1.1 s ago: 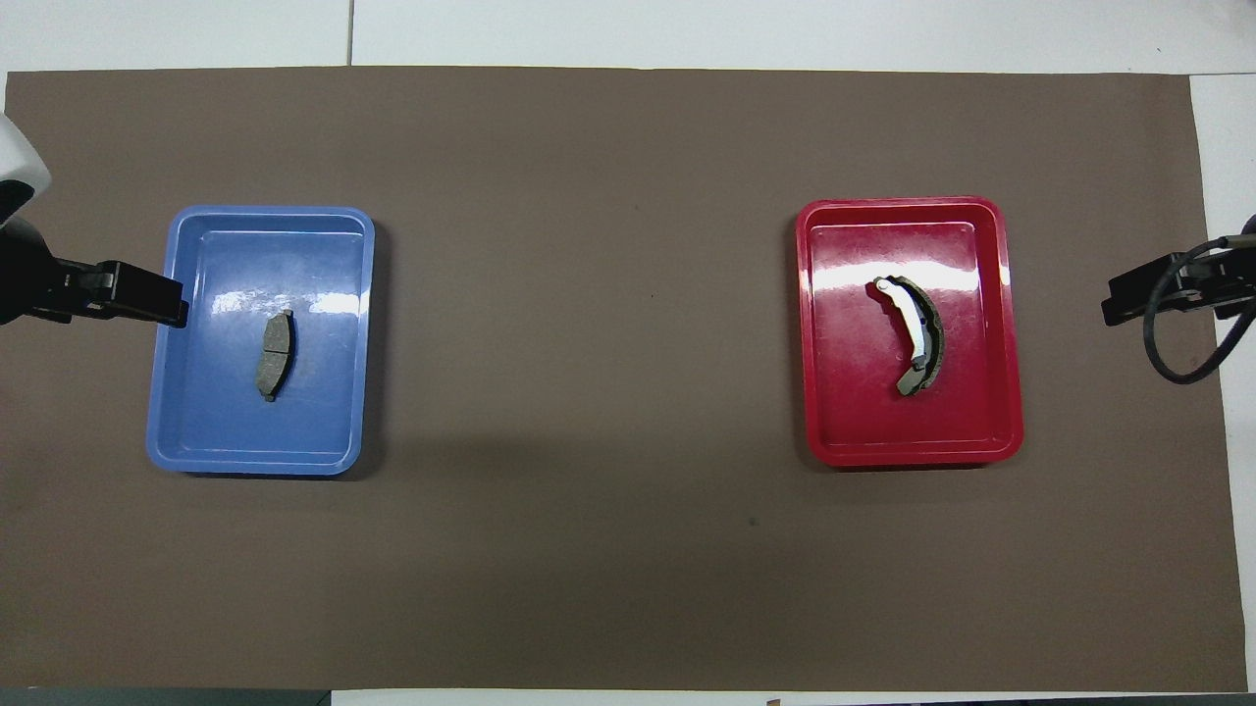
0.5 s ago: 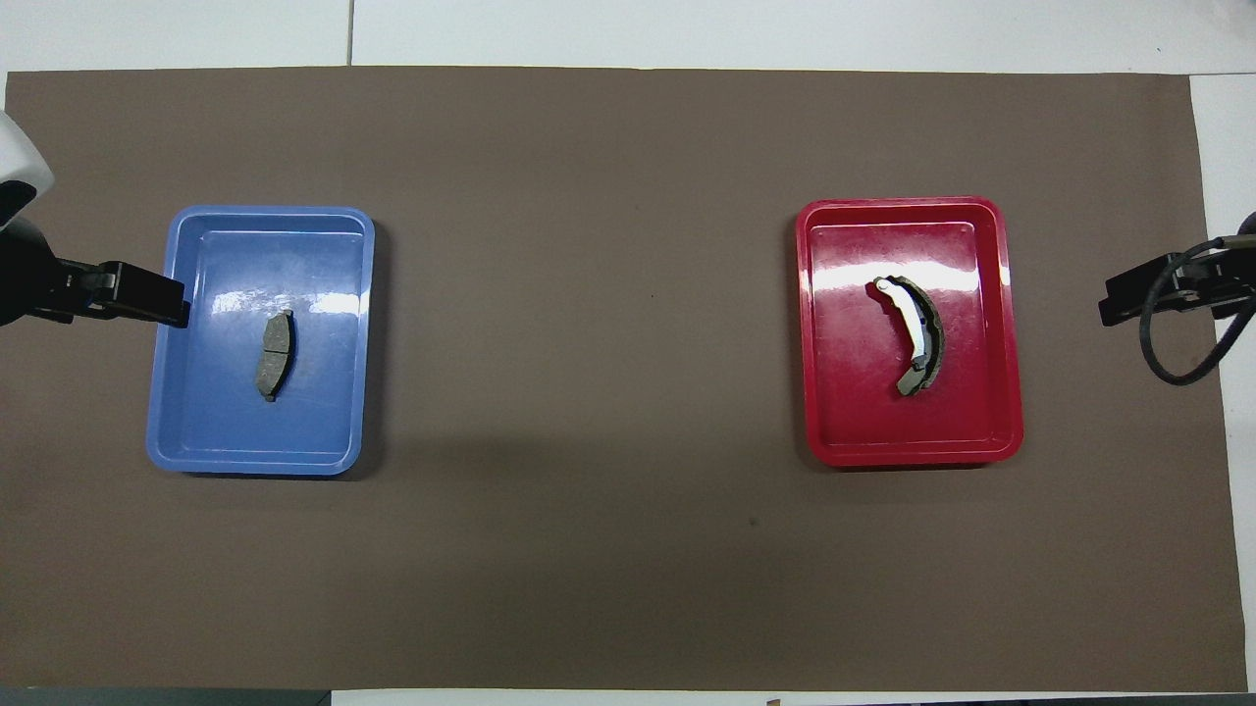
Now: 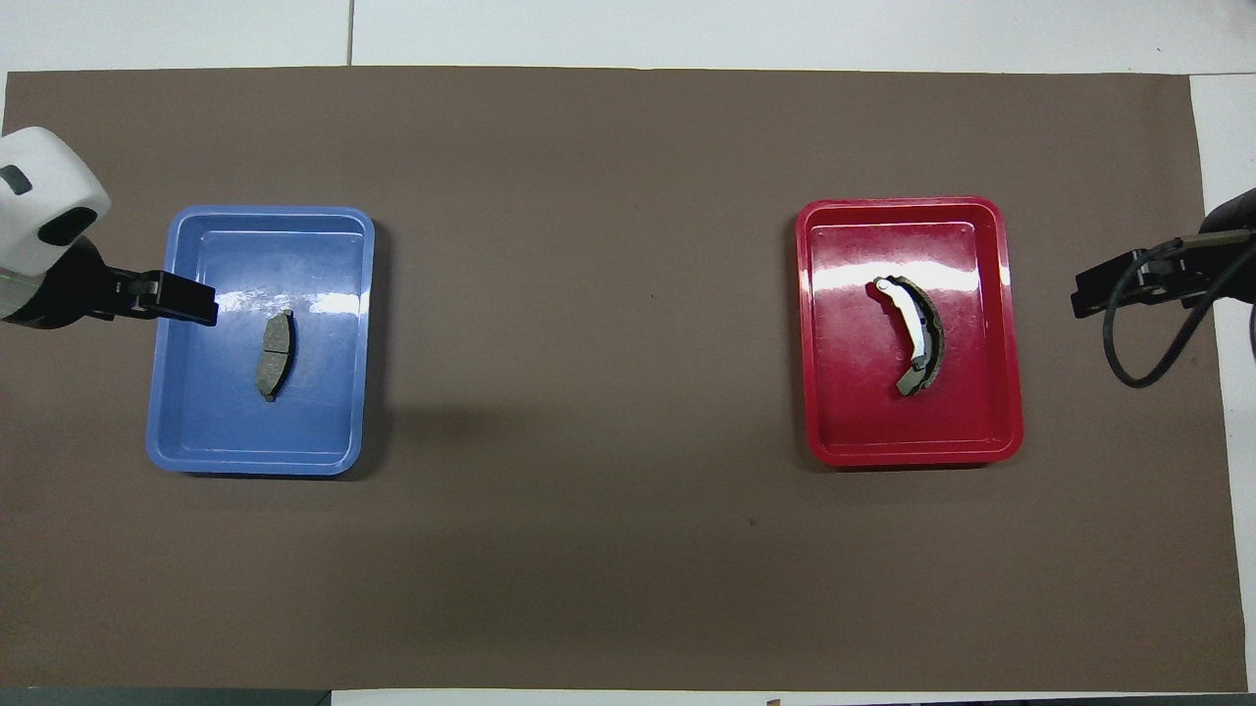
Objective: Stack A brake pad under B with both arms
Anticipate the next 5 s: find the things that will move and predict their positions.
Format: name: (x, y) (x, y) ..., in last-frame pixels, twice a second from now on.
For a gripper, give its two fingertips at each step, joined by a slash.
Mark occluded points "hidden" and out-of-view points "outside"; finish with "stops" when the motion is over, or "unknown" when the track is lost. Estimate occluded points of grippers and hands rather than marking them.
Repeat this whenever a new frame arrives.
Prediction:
small dark grey brake pad: (277, 355) (277, 355) (277, 355) (275, 355) (267, 350) (250, 332) (373, 321) hidden hidden hidden hidden
curved brake shoe with white rib: (913, 335) (913, 335) (913, 335) (913, 335) (912, 335) (911, 334) (916, 328) (929, 318) (941, 312) stops
robot's left gripper: (205, 311)/(108, 307) (285, 330)/(208, 327) (300, 341)/(230, 340) (309, 352)/(247, 352) (287, 352)/(254, 351) (258, 330)/(230, 329) (365, 302)/(334, 303) (548, 326)/(518, 329) (625, 351)/(598, 353) (641, 361)/(614, 363) (647, 358)/(604, 362)
robot's right gripper: (1183, 297)/(1081, 306) (1031, 312)/(948, 319) (974, 324)/(902, 331) (955, 326)/(890, 332) (946, 330)/(894, 335) (936, 331)/(903, 336) (938, 331)/(908, 335) (954, 313)/(922, 318) (962, 310)/(929, 315) (973, 306)/(940, 311) (974, 306)/(941, 311)

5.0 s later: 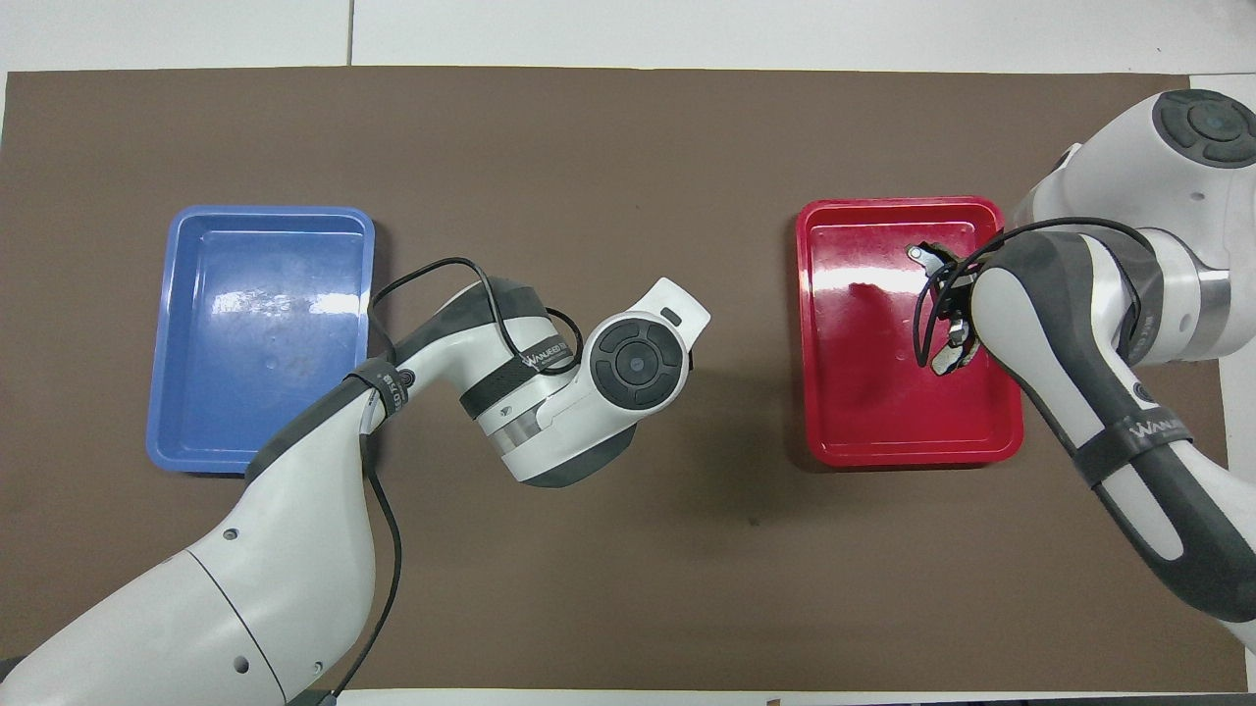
curved brake shoe with white rib: (948, 310) (948, 306) (879, 309) (761, 329) (663, 355) (632, 361) (625, 366) stops
robot's left gripper: (648, 357)/(603, 361) (643, 323)/(572, 334) (544, 302)/(462, 307) (306, 297)/(214, 293) (116, 330)/(30, 313) (145, 341)/(67, 320) (150, 337)/(71, 317) (144, 321)/(50, 309) (170, 325)/(64, 318) stops
robot's right gripper: (974, 306)/(941, 311) (976, 303)/(943, 308) (915, 309)/(881, 314) (767, 327)/(733, 329) (692, 355)/(660, 358) (660, 364)/(630, 366) (652, 365)/(622, 367) (652, 369)/(622, 372) (669, 362)/(610, 365) (818, 324)/(737, 329) (1050, 323)/(956, 329)

